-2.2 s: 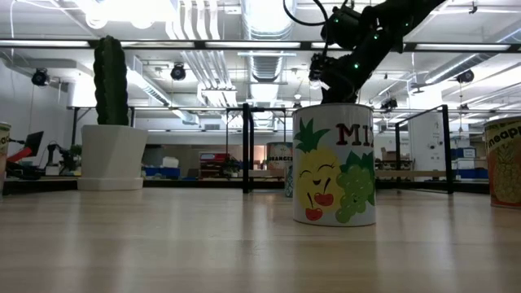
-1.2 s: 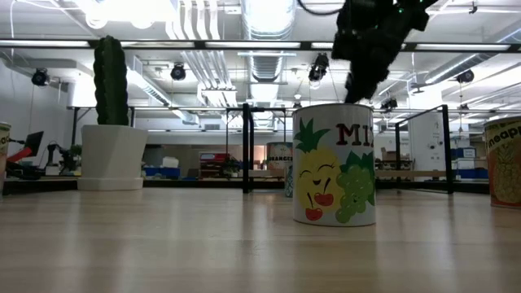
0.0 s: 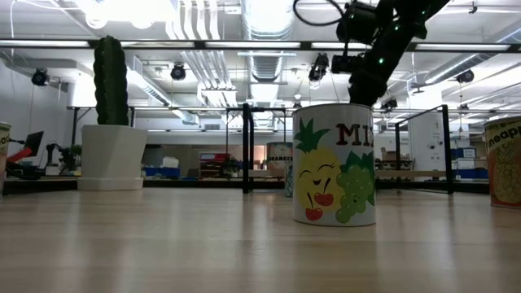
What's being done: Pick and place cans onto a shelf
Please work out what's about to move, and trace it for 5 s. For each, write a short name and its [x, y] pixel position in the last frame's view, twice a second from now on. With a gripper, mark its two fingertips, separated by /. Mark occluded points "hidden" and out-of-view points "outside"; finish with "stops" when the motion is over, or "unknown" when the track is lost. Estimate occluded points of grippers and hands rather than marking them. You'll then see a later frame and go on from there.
orange pineapple can: [513, 163] [513, 163] [513, 163] [513, 163] [513, 163] [512, 161] [508, 150] [505, 138] [478, 122] [416, 96] [394, 117]
robot's right gripper: [345, 123]/[345, 123] [344, 93]/[344, 93] [441, 81]/[441, 81] [519, 78]/outside [511, 93]/outside [512, 110]/outside [509, 119]/outside [514, 135]/outside [452, 73]/[476, 88] [394, 61]/[414, 73] [384, 100]/[399, 102]

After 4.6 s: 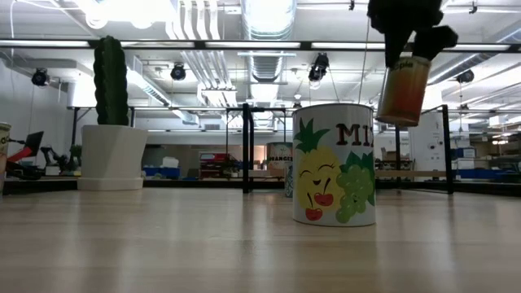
orange pineapple can: [404, 91] [392, 123] hidden hidden hidden hidden hidden hidden hidden hidden hidden
robot's right gripper: [391, 68]/[410, 78] [379, 105]/[393, 107] [347, 114]/[349, 114] [320, 114]/[322, 116] [322, 125]/[322, 127] [321, 128]/[322, 131] [318, 127]/[319, 131] [314, 127]/[315, 130] [312, 127]/[313, 130] [309, 120]/[311, 123] [313, 125]/[313, 125]

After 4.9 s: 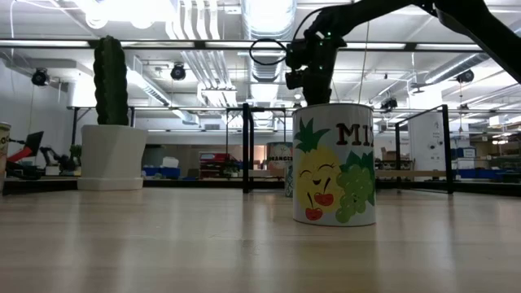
robot's right gripper: [312, 123]/[313, 124] [311, 130]/[311, 130] [315, 136]/[315, 136] [317, 135]/[317, 135] [316, 134]/[316, 134] [317, 134]/[317, 134] [317, 123]/[317, 123] [316, 91]/[316, 91] [316, 54]/[316, 54] [344, 41]/[344, 41] [340, 50]/[340, 50]

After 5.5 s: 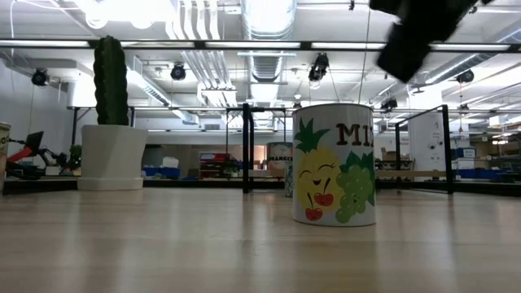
blue cherries can: hidden hidden hidden hidden hidden hidden hidden [492, 71] [406, 85] [394, 121] [382, 133]
robot's right gripper: [387, 59]/[387, 59] outside outside outside outside outside outside [498, 2]/[495, 42] [406, 63]/[411, 74] [393, 104]/[398, 106] [384, 130]/[385, 130]

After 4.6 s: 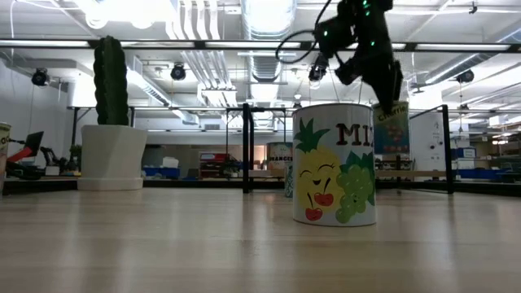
blue cherries can: [392, 128] [380, 135] [368, 142] [364, 145] stops
robot's left gripper: outside outside outside outside outside outside outside outside outside outside [220, 14]/outside
robot's right gripper: [391, 111]/[395, 112] [382, 131]/[383, 131] [365, 130]/[367, 130] [364, 130]/[366, 130] [365, 130]/[366, 130] [364, 127]/[365, 128] [366, 99]/[367, 104] [384, 120]/[384, 120] [384, 133]/[384, 133] [381, 113]/[381, 113] [343, 24]/[343, 24]

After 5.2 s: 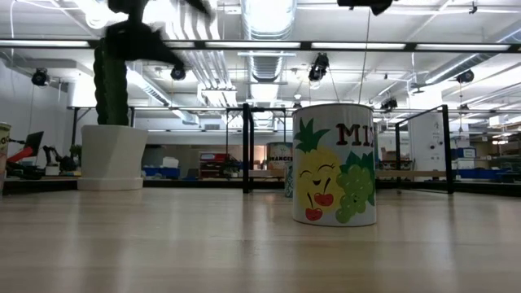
peaches can: [2, 160] [2, 160] [2, 160] [2, 160] [2, 160] [2, 160] [6, 154] [58, 143] [133, 137] [133, 151] [133, 159]
robot's left gripper: [186, 69]/[206, 25] [18, 97]/[44, 109] outside/[1, 123] outside outside outside outside [69, 96]/[69, 96] [129, 102]/[129, 102] [127, 97]/[126, 99] [130, 93]/[124, 98]
robot's right gripper: [338, 3]/[338, 3] [330, 5]/[330, 5] [329, 7]/[329, 7] [329, 9]/[329, 9] [330, 10]/[330, 10] stops

